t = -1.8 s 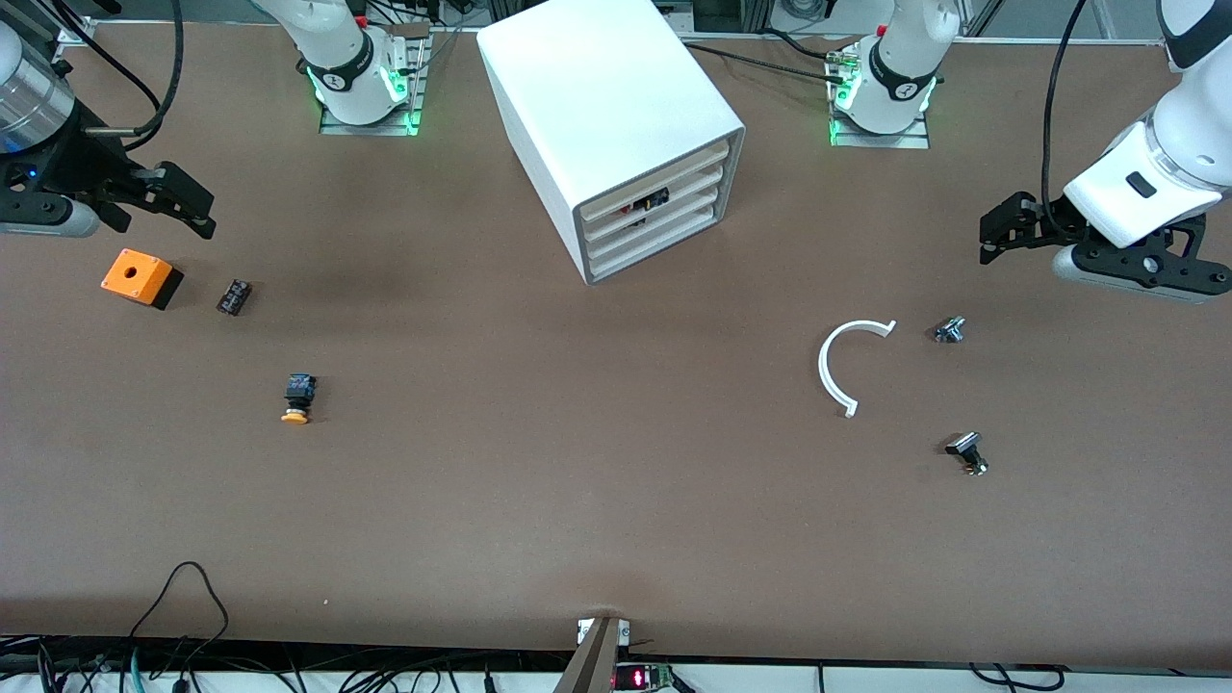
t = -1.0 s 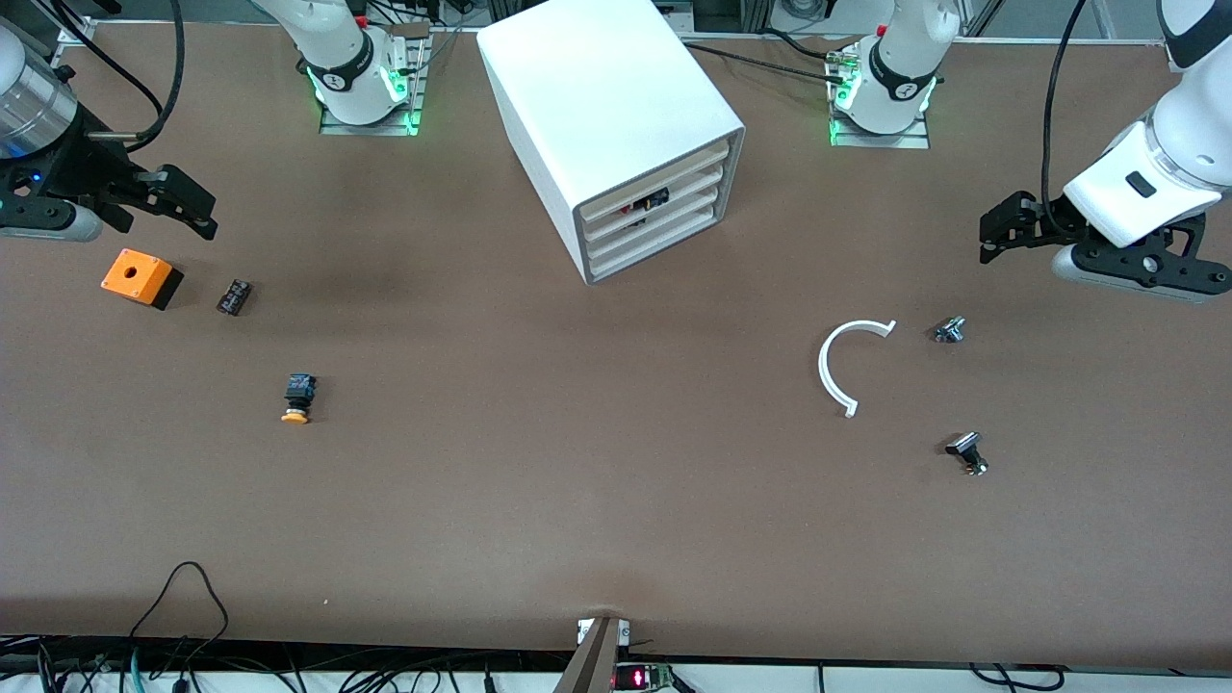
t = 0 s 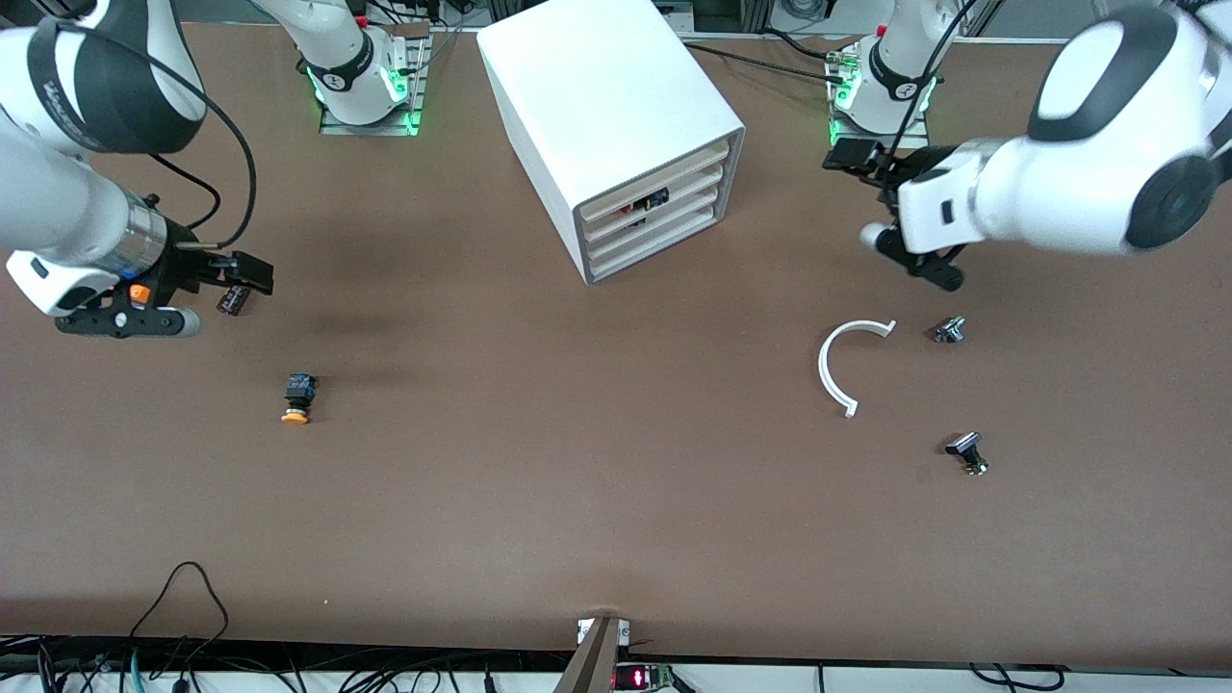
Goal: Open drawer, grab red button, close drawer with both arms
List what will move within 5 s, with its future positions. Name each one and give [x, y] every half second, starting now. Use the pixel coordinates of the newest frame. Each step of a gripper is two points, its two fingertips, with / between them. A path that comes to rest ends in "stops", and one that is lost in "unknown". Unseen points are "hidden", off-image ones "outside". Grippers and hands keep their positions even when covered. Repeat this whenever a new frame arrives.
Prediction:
red push button: [645, 202] [645, 202] [645, 202] [645, 202] [645, 202] [645, 202] [650, 205] [664, 220] [683, 261] [696, 276] [697, 275]
white drawer: [637, 167] [637, 167] [637, 167] [637, 167] [637, 167] [637, 167] [641, 173] [652, 191] [669, 224] [680, 238] [681, 239]
robot's left gripper: [828, 162]/[878, 193] [773, 205]/[802, 230] [741, 211]/[753, 238] [724, 203]/[732, 233] [681, 185]/[688, 210] [674, 183]/[678, 202] [678, 191]/[679, 196] [703, 216]/[704, 222] [724, 263]/[724, 268] [730, 266]/[731, 285] [777, 264]/[787, 287]
robot's right gripper: [199, 286]/[266, 288] [238, 303]/[299, 311] [282, 304]/[340, 322] [328, 310]/[382, 338] [370, 314]/[420, 348] [400, 322]/[447, 360] [421, 323]/[467, 364] [451, 324]/[491, 371] [521, 316]/[556, 366] [608, 297]/[636, 349] [669, 280]/[691, 330]

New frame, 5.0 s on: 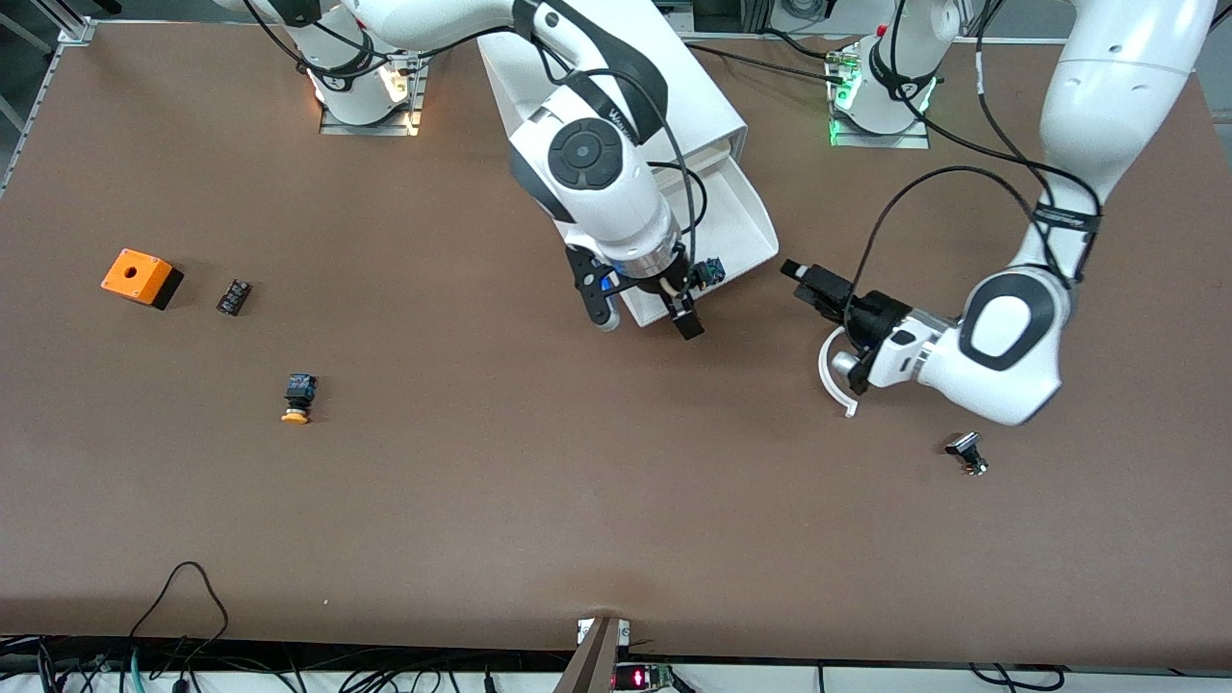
red push button: [697, 275] [697, 275] [697, 275] [690, 277] [643, 295] [528, 342] [413, 389] [389, 397] [368, 404] stops
robot's left gripper: [783, 265]/[795, 288] [845, 277]/[877, 299] [919, 285]/[978, 312] [958, 319]/[1028, 343] [967, 324]/[1039, 347] [961, 323]/[1033, 347] [958, 322]/[1031, 343] [934, 316]/[1008, 324] [924, 335]/[998, 332] [911, 360]/[983, 359] [885, 327]/[953, 322]
robot's right gripper: [672, 277]/[694, 328] [697, 249]/[721, 295] [694, 248]/[717, 288] [698, 260]/[709, 280] [668, 278]/[682, 298] [546, 326]/[570, 337] [406, 370]/[432, 371] [346, 391]/[369, 390] [350, 393]/[372, 393] [343, 396]/[375, 396] [304, 407]/[359, 406]

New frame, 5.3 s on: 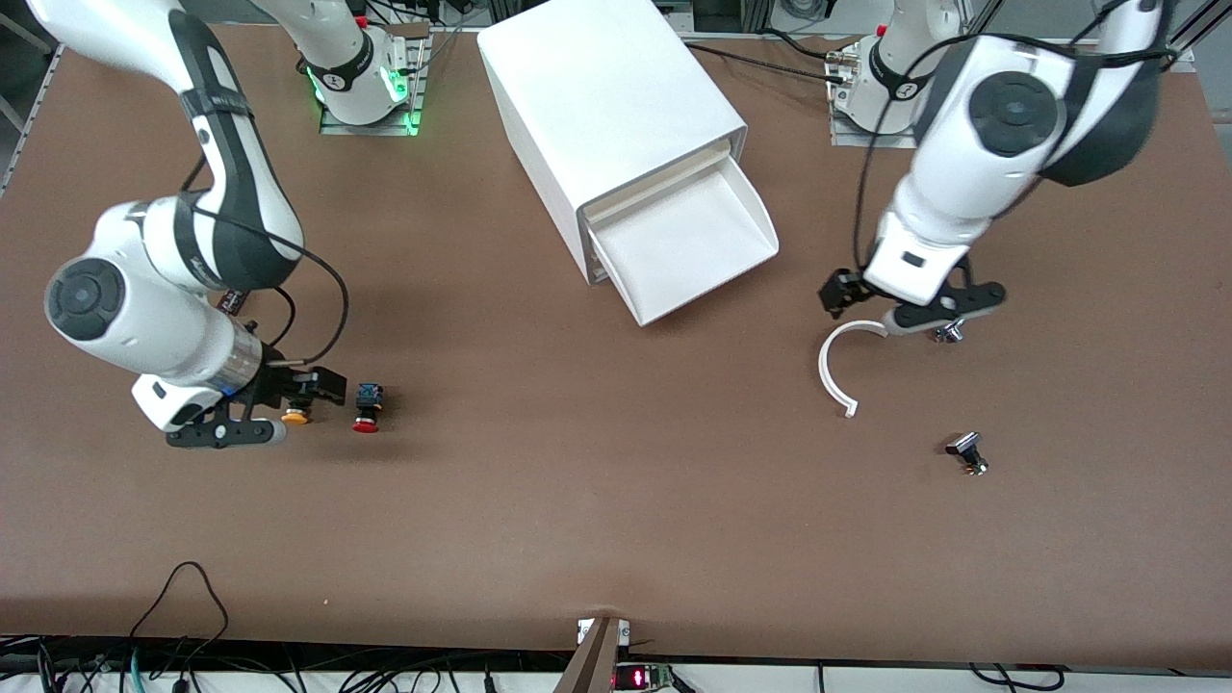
white drawer: [681, 239] [681, 239] [681, 239] [680, 236] [675, 229] [659, 203] [644, 179] [637, 167] stops
robot's left gripper: [832, 312]/[893, 296] [767, 320]/[819, 299] [722, 324]/[768, 300] [717, 328]/[762, 303] [691, 300]/[736, 275] [666, 266]/[712, 243] [649, 247]/[695, 226] [643, 237]/[690, 218] [643, 233]/[690, 213] [694, 261]/[747, 243] [795, 299]/[859, 291]
robot's right gripper: [277, 400]/[336, 398] [219, 337]/[286, 341] [163, 263]/[238, 268] [131, 212]/[211, 218] [99, 210]/[177, 219] stops

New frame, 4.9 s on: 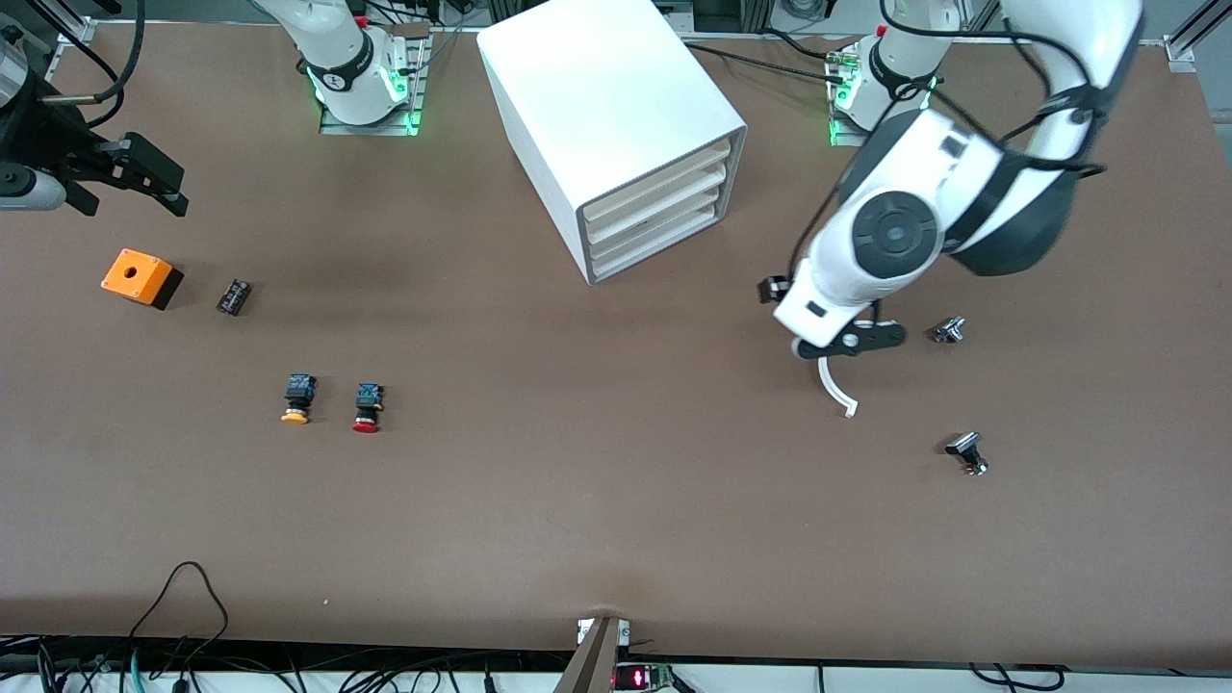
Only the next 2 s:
robot's left gripper: [779, 294]/[841, 284] [875, 308]/[948, 315] [982, 267]/[1060, 280] [1015, 273]/[1090, 282] [1010, 239]/[1087, 250]

